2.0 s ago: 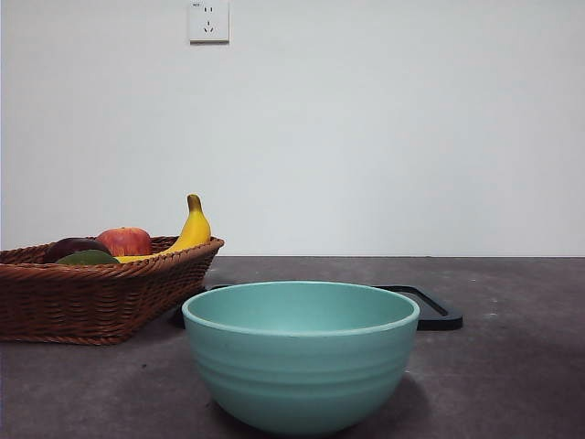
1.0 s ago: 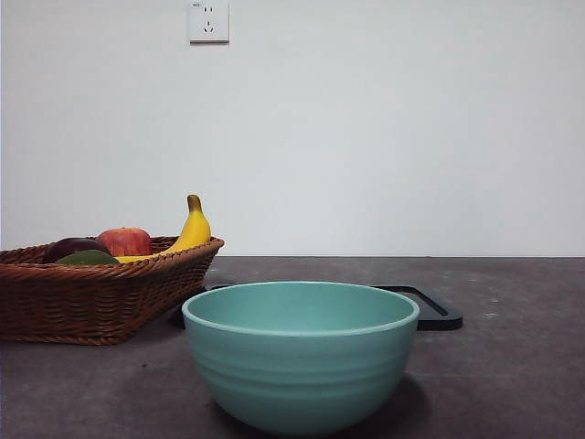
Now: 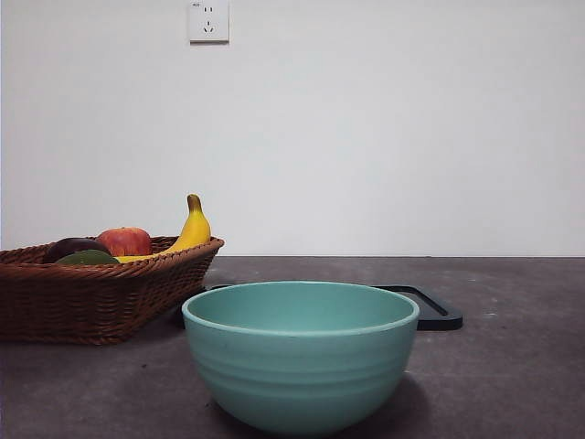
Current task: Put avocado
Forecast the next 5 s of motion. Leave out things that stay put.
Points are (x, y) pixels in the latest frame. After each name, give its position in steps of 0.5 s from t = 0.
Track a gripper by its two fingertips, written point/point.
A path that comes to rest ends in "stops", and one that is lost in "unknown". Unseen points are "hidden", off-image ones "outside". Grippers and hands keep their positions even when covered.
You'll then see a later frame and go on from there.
green avocado: (88, 276) (88, 276) (88, 276) (90, 262) (134, 187) (276, 249) (297, 331) (303, 338) stops
left gripper: outside (27, 43)/(0, 85) (95, 180)/(25, 202) (120, 272)/(53, 276) (175, 193)/(112, 190) (323, 262)/(255, 256) (342, 349)/(274, 338) (358, 332)/(288, 325) (324, 245)/(260, 254) (207, 107)/(156, 137) (109, 47)/(68, 108)
right gripper: outside outside outside outside outside outside outside outside outside (535, 0)/(577, 67) (471, 68)/(516, 131)

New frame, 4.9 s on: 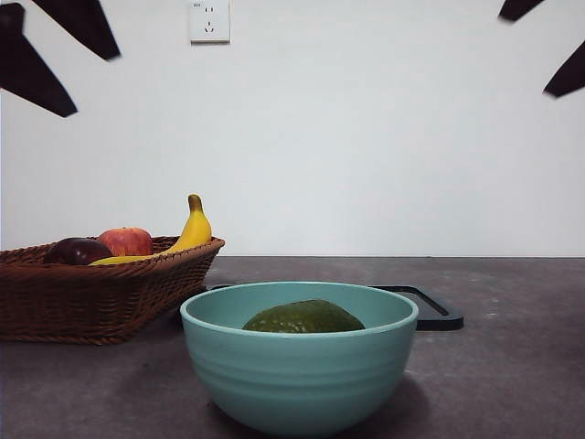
green avocado: (303, 342) (303, 342) (302, 340) (296, 327) (296, 259) (305, 225) (311, 264) (312, 273) stops
teal bowl: (298, 356) (298, 356) (297, 354) (292, 341) (293, 269) (304, 230) (311, 269) (311, 278) stops
left gripper: (114, 58)/(71, 114) (97, 24)/(61, 94) stops
right gripper: (505, 19)/(549, 94) (393, 185)/(439, 220) (346, 303)/(381, 304) (346, 297)/(367, 296) (346, 240)/(359, 240) (349, 213)/(359, 213) (352, 251)/(361, 251) (346, 259)/(363, 260) (373, 133)/(393, 139) (425, 13)/(446, 28) (455, 7)/(471, 33)

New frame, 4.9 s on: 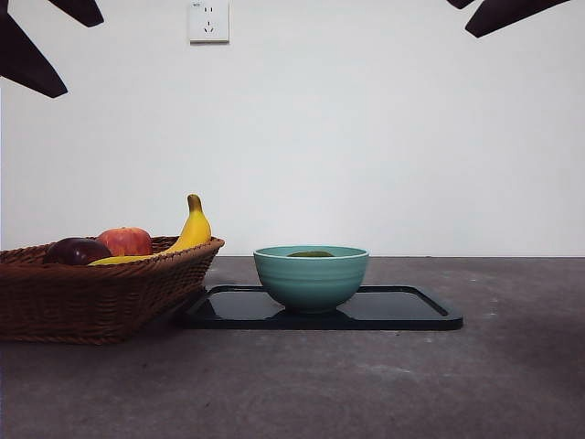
left gripper: (97, 24)/(61, 94) (88, 43)/(69, 78) (84, 48)/(78, 55) (93, 9)/(89, 16) outside outside outside outside outside outside outside
right gripper: (455, 6)/(472, 34) (454, 8)/(465, 25) (453, 9)/(459, 18) (450, 6)/(457, 16) (450, 6)/(457, 16) (450, 6)/(457, 16) (450, 6)/(457, 16) (450, 6)/(457, 16) (450, 6)/(457, 16) (450, 6)/(457, 16) outside

